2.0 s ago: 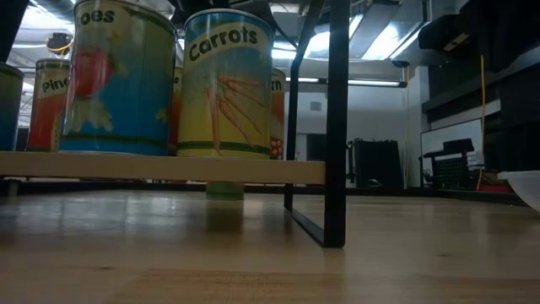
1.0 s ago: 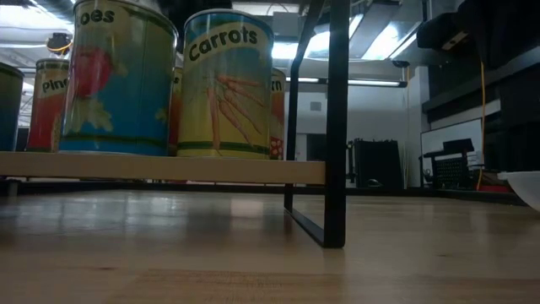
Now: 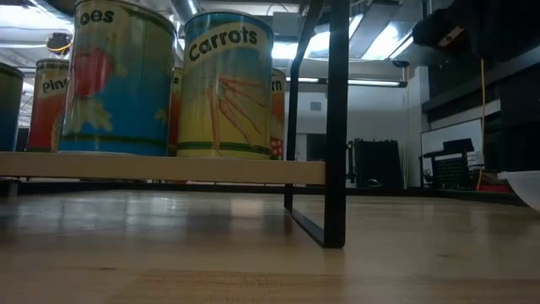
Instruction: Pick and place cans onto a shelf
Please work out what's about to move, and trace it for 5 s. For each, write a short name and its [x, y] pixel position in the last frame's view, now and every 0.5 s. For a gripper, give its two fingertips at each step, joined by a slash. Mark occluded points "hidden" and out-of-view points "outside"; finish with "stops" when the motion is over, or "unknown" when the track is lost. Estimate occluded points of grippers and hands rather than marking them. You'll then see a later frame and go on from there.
green-labelled can: hidden [5, 7] [15, 51] [20, 67] [25, 77] stops

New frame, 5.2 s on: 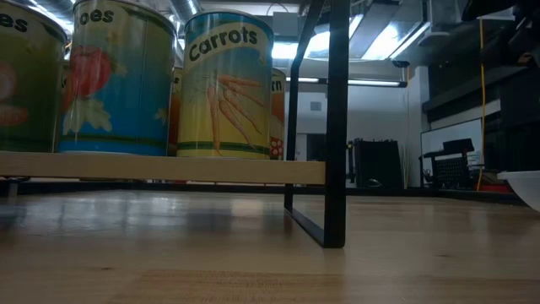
blue peaches can: hidden hidden hidden hidden hidden [484, 154] [376, 136] [308, 115] [270, 110] hidden hidden
right gripper: outside outside outside outside outside [472, 106]/[496, 100] [370, 103]/[383, 101] [304, 91]/[317, 92] [261, 93]/[274, 95] [245, 114]/[256, 115] [240, 138]/[251, 140]

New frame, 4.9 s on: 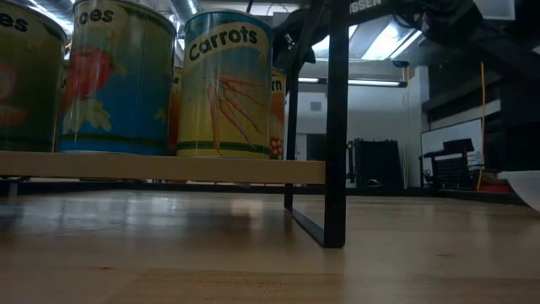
left gripper: outside outside outside outside outside outside outside [156, 59]/[211, 59] [176, 90]/[231, 90] [195, 123]/[249, 123] [206, 146]/[258, 146]
right gripper: [240, 135]/[251, 137] [238, 149]/[249, 151] [233, 150]/[254, 152] [237, 133]/[264, 135] [257, 89]/[281, 92] outside [320, 48]/[343, 56] [340, 80]/[364, 101] [344, 97]/[364, 125] [344, 103]/[360, 131] [344, 103]/[359, 130]

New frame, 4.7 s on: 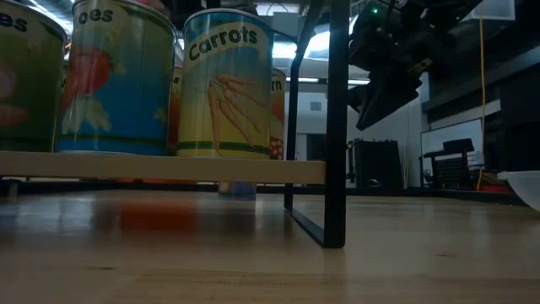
left gripper: [201, 135]/[255, 135] [209, 154]/[260, 154] [218, 161]/[259, 161] [221, 161]/[258, 161] [210, 137]/[249, 137] [186, 84]/[232, 84] outside outside outside outside outside

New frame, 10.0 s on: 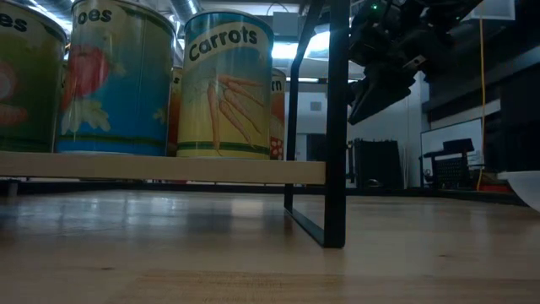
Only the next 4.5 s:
right gripper: [339, 101]/[351, 125] [339, 101]/[351, 125] [339, 101]/[351, 125] [339, 101]/[351, 125] [339, 89]/[355, 107] [339, 77]/[359, 88] [401, 74]/[423, 80] [478, 74]/[503, 75] outside outside

